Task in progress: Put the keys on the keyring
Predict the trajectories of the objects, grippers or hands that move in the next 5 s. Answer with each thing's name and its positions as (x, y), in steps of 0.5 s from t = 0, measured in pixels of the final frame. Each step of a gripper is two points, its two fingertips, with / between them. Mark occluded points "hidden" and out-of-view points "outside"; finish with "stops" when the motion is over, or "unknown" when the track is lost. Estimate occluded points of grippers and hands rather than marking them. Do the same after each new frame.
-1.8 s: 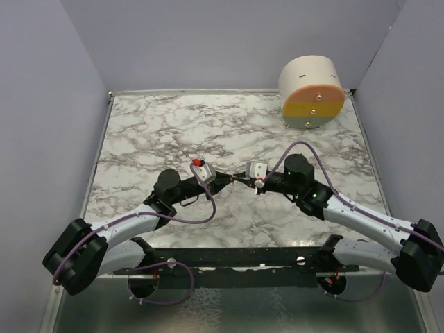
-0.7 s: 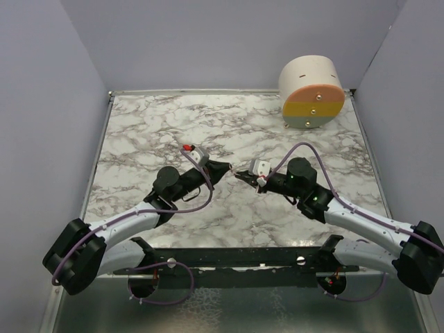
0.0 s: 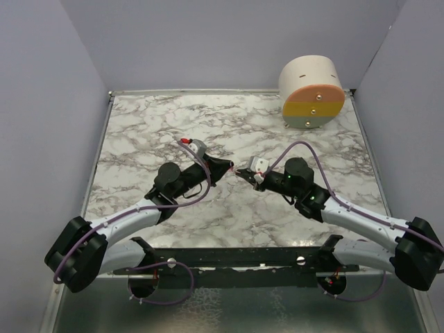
keyring with pink strap: (232, 169) (235, 176) (236, 178) (232, 174) (231, 177) (229, 181) (229, 181) (236, 184) (235, 184) (230, 175) (230, 171)
robot's left gripper: (233, 162)/(233, 162) (236, 163)/(236, 163) (235, 164)/(235, 164) (226, 157)/(231, 161) (222, 157)/(228, 162) (226, 163)/(231, 169) (224, 165)/(229, 172) stops
robot's right gripper: (236, 173)/(236, 171) (236, 172)/(236, 170) (239, 167)/(240, 165) (238, 164)/(239, 163) (237, 169)/(237, 167) (232, 172)/(233, 170) (233, 173)/(233, 171) (234, 174)/(234, 172) (233, 175)/(234, 173) (233, 167)/(234, 165) (234, 164)/(235, 162)

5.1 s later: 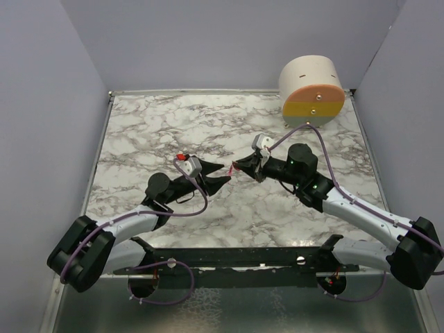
robot's left gripper: (225, 166)/(231, 176) (223, 163)/(229, 173) (217, 159)/(225, 170) (212, 152)/(221, 162) (219, 151)/(226, 163) (225, 152)/(230, 164) (229, 153)/(231, 166) (227, 152)/(229, 165) (227, 148)/(229, 161) (229, 149)/(230, 160) (232, 154)/(233, 161)

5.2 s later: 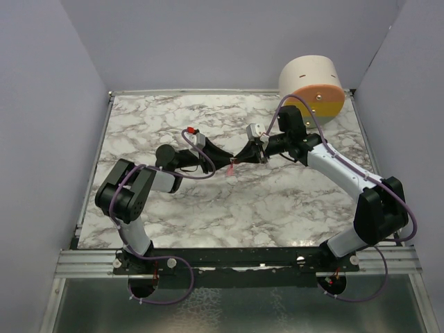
keyring with pink strap: (230, 168) (230, 167) (231, 166) (229, 163) (226, 159) (225, 156) (223, 152) (223, 152) (226, 161) (232, 167) (235, 169)
red-headed key: (236, 161) (237, 162) (240, 165) (238, 162) (236, 160) (234, 158) (230, 151) (228, 153) (231, 163) (236, 169) (239, 170)
robot's left gripper: (233, 156)/(234, 160) (234, 157)/(234, 157) (233, 155)/(233, 155) (229, 151)/(229, 151) (227, 147)/(227, 147) (230, 145)/(230, 145) (226, 139)/(226, 139) (224, 143)/(224, 143) (229, 152)/(229, 152) (236, 157)/(236, 157) (239, 158)/(239, 158)
robot's right gripper: (234, 162)/(234, 160) (235, 163)/(235, 162) (238, 166)/(237, 164) (236, 163)/(236, 161) (233, 159)/(233, 157) (232, 158)/(232, 157) (236, 170)/(239, 155) (243, 158)/(247, 151) (245, 163)/(246, 157) stops

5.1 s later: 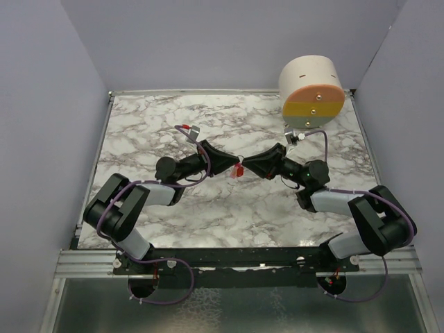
keyring with pink strap: (235, 169) (237, 168) (239, 165) (242, 161) (244, 159) (245, 160) (245, 160) (244, 160) (243, 158) (240, 155) (239, 152)
red-headed key: (240, 171) (241, 171) (242, 169) (244, 165) (245, 163) (246, 164) (246, 163) (245, 164) (242, 161) (243, 158) (243, 156)
robot's left gripper: (239, 158)/(239, 158) (241, 159)/(241, 159) (230, 146)/(232, 150) (233, 159)/(236, 167) (236, 153)/(248, 171) (238, 150)/(252, 168) (241, 152)/(256, 169) (241, 148)/(256, 165) (242, 146)/(255, 159) (240, 144)/(250, 154) (238, 142)/(249, 153)
robot's right gripper: (243, 161)/(243, 159) (243, 160)/(243, 160) (246, 157)/(246, 157) (247, 152)/(248, 151) stops

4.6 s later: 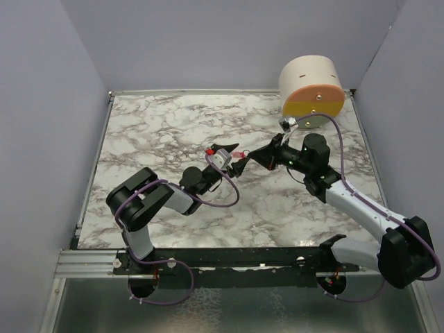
keyring with pink strap: (239, 154) (239, 152) (240, 154) (244, 157) (246, 159) (244, 159) (244, 157) (240, 153) (237, 150) (238, 147) (241, 144)
robot's left gripper: (239, 143)/(250, 154) (238, 142)/(249, 153) (235, 141)/(249, 153) (229, 146)/(244, 161) (227, 152)/(242, 166) (231, 151)/(246, 166) (238, 155)/(245, 163) (236, 155)/(239, 158) (228, 140)/(230, 142) (229, 134)/(231, 136) (237, 130)/(239, 132)

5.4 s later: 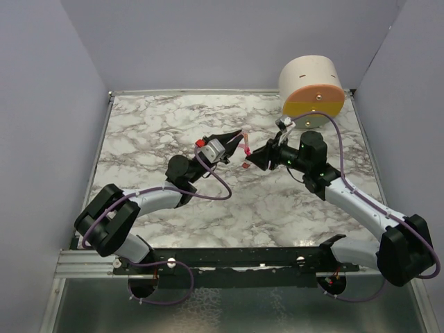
keyring with pink strap: (245, 144) (247, 140) (246, 138) (242, 137) (237, 135) (235, 134) (238, 136) (250, 139) (258, 143) (254, 146) (249, 147)
red-headed key: (246, 164) (259, 162) (259, 157) (248, 156) (244, 151) (240, 150) (242, 151) (253, 154) (262, 159) (260, 161) (257, 160)
robot's left gripper: (242, 130)/(244, 132) (238, 126)/(241, 128) (237, 126)/(240, 128) (235, 124)/(237, 126) (228, 123)/(229, 124) (226, 124)/(227, 125) (228, 127)/(229, 127) (242, 127)/(243, 128) (255, 138)/(256, 139) (248, 137)/(249, 138) (231, 133)/(239, 137)
robot's right gripper: (248, 156)/(253, 152) (259, 147)/(269, 143) (261, 147)/(272, 142) (267, 143)/(283, 140) (273, 141)/(292, 139) (278, 140)/(297, 138) stops

